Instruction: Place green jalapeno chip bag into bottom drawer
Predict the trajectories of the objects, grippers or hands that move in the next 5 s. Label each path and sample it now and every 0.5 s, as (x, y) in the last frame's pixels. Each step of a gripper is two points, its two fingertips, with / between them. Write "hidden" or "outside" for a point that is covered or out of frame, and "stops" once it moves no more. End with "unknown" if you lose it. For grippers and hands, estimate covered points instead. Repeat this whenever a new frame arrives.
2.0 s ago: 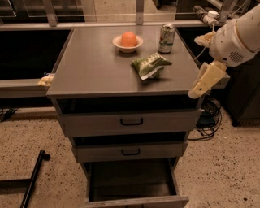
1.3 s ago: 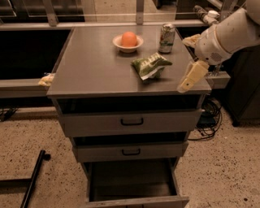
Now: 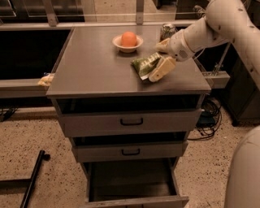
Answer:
green jalapeno chip bag: (151, 66) (157, 68) (163, 70) (176, 74) (188, 78) (194, 90) (185, 122) (177, 153) (172, 164) (170, 166) (167, 168)
robot gripper: (156, 48)/(152, 79) (160, 54)/(158, 76) (165, 60)/(164, 72) (179, 62)/(179, 76) (193, 64)/(195, 80) (199, 77)/(202, 93) (190, 109)/(194, 124) (182, 141)/(186, 155) (177, 153)/(181, 167) (173, 156)/(177, 170) (170, 159)/(174, 172)

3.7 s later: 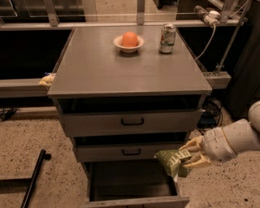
green jalapeno chip bag: (174, 163) (171, 165) (169, 167) (167, 171) (167, 173) (165, 178) (161, 180) (156, 181) (149, 179) (146, 177) (145, 177)
robot gripper: (179, 151)/(183, 166) (176, 154)/(179, 168) (172, 157)/(176, 170) (170, 162)/(173, 174) (169, 165)/(172, 177) (165, 170)/(168, 181) (161, 172)/(164, 183) (157, 173)/(160, 183) (152, 172)/(155, 182) (147, 170)/(151, 181) (146, 170)/(149, 180)

